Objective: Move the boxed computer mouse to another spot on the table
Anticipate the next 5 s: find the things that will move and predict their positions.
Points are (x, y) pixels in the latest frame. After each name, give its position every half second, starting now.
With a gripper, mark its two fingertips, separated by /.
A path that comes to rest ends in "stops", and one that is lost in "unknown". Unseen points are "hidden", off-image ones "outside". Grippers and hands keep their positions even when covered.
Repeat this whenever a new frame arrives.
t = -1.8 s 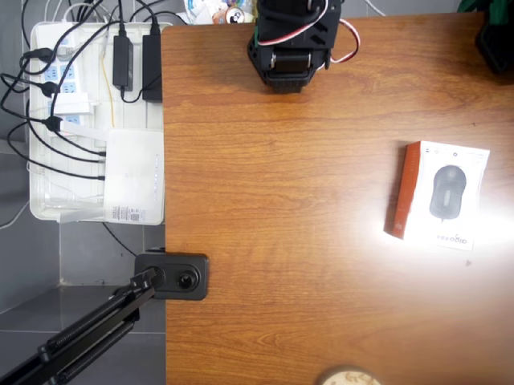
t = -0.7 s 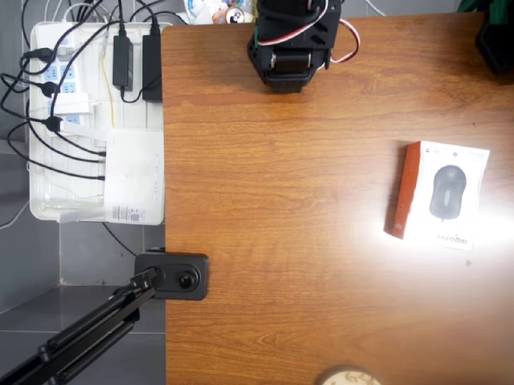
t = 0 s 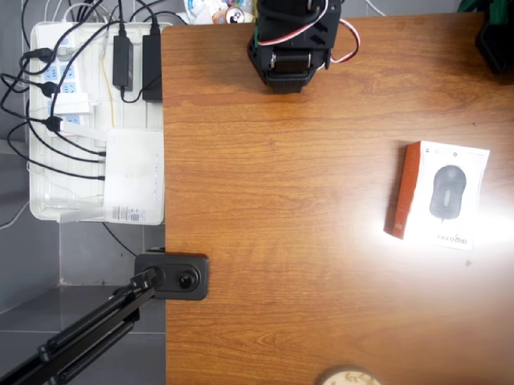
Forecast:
white and orange mouse box: (440, 194) (440, 194) (440, 194) (440, 194) (440, 194) (440, 194) (440, 194) (440, 194) (441, 197) (383, 203) (311, 211)
black robot gripper: outside outside outside outside outside (412, 160)/(482, 197) (398, 175)/(501, 202) (412, 187)/(494, 202) (410, 185)/(480, 201) (360, 201)/(413, 199) (300, 222)/(333, 197)

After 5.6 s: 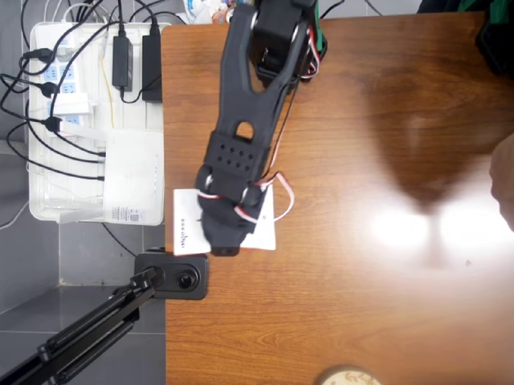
white and orange mouse box: (225, 220) (225, 226) (225, 231) stops
black robot gripper: (228, 247)/(237, 195) (225, 273)/(238, 213) (222, 300)/(238, 231) outside outside outside outside outside outside outside outside

